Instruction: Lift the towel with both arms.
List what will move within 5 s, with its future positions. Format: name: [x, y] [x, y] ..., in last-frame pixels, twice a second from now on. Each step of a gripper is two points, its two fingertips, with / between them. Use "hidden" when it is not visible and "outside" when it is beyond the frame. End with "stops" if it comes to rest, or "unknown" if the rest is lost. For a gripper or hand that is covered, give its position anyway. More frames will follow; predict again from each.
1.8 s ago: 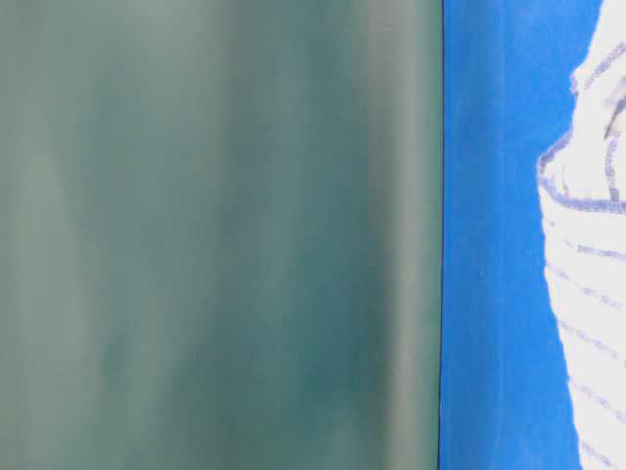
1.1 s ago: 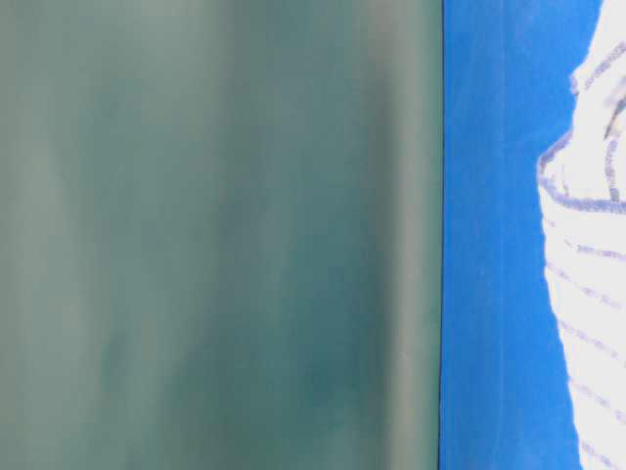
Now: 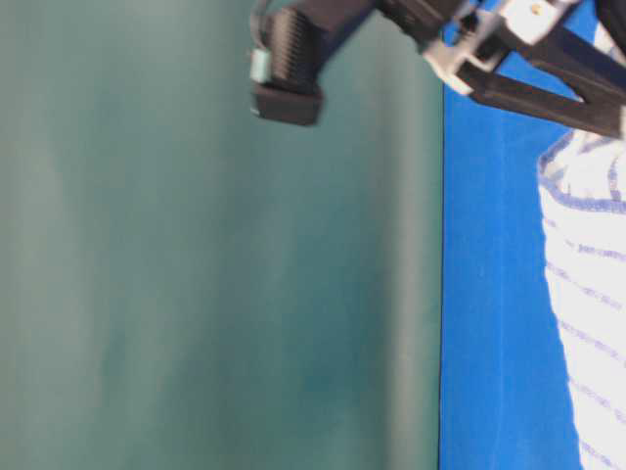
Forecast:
white towel with blue stripes: [593, 245] [593, 249] [579, 250] [414, 257] [249, 264] [161, 269] [377, 262] [553, 235] stops
right gripper: [624, 134]/[624, 110] [624, 157]/[624, 153] [560, 163]/[565, 160] [368, 162]/[374, 159] [177, 161]/[183, 157] [22, 161]/[32, 157] [25, 160]/[49, 154] [110, 141]/[123, 135] [311, 126]/[326, 120] [517, 119]/[538, 113] [583, 125]/[599, 120]
left gripper: outside outside outside outside outside outside outside [108, 459]/[121, 465] [308, 425]/[335, 445] [493, 406]/[546, 422] [560, 397]/[596, 407]

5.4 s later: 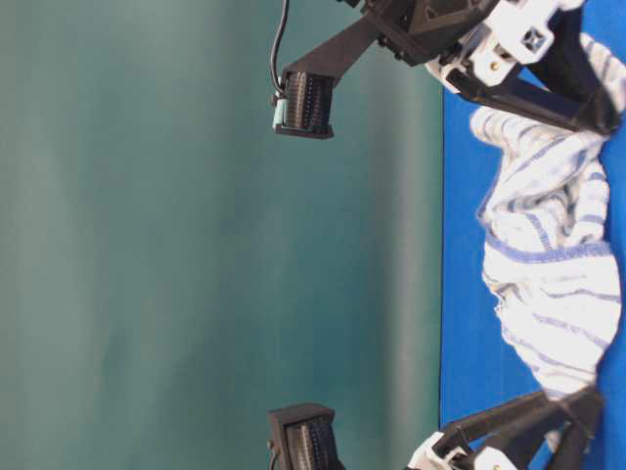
white towel with blue stripes: [553, 235] [538, 253] [405, 264] [224, 268] [146, 265] [402, 262] [560, 260] stops
right gripper: [605, 132]/[615, 128] [544, 142]/[550, 137] [319, 153]/[324, 149] [139, 144]/[145, 139] [64, 135]/[70, 130] [58, 136]/[74, 128] [153, 143]/[170, 136] [346, 163]/[366, 158] [538, 185]/[560, 180] [624, 198]/[624, 191] [624, 199]/[624, 195]
left gripper: [588, 391]/[600, 398] [524, 412]/[531, 418] [399, 452]/[407, 458] outside outside outside outside outside [503, 462]/[533, 468] outside outside

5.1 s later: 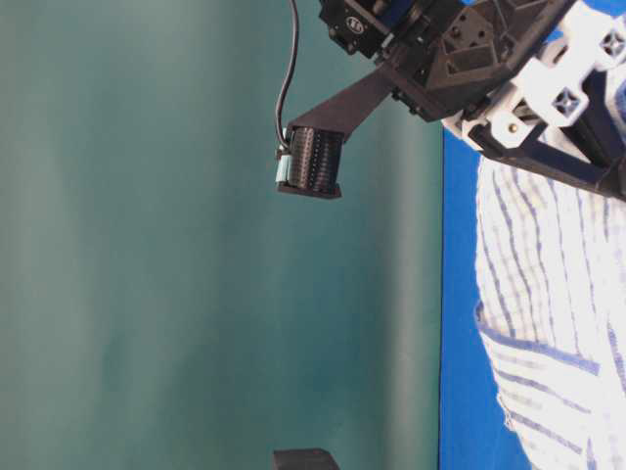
white towel with blue stripes: [560, 262] [458, 288] [323, 299] [186, 294] [338, 279] [490, 265] [548, 259] [548, 259] [548, 259] [548, 261] [548, 270]
right gripper: [624, 200]/[624, 196] [423, 194]/[427, 189] [178, 189]/[182, 183] [11, 190]/[17, 184] [12, 185]/[27, 175] [14, 179]/[36, 167] [140, 159]/[158, 148] [348, 158]/[362, 149] [501, 167]/[522, 162] [595, 170]/[619, 169] [596, 172]/[603, 166]
left gripper: outside outside outside outside outside outside outside [394, 464]/[416, 468] [466, 454]/[500, 467] [563, 440]/[605, 458] [581, 443]/[589, 449]

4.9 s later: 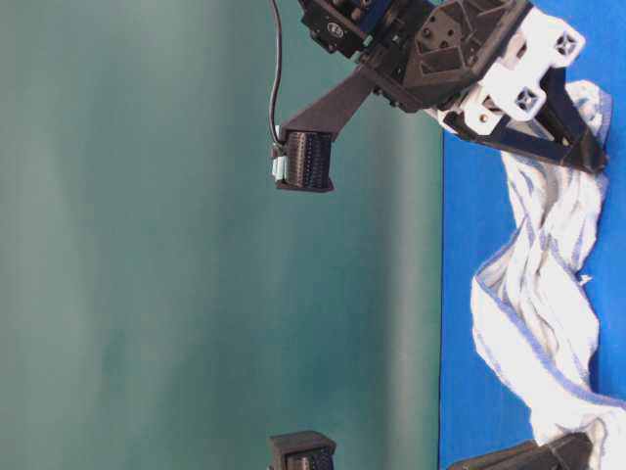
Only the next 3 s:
white towel with blue stripes: [548, 269] [516, 284] [372, 275] [227, 265] [166, 257] [348, 247] [558, 240]
right gripper: [597, 171]/[604, 165] [483, 186]/[489, 181] [299, 178]/[305, 174] [116, 171]/[121, 166] [5, 166]/[14, 158] [1, 166]/[18, 155] [0, 168]/[20, 159]
left gripper: [582, 436]/[590, 442] [479, 459]/[488, 465] outside outside outside outside outside

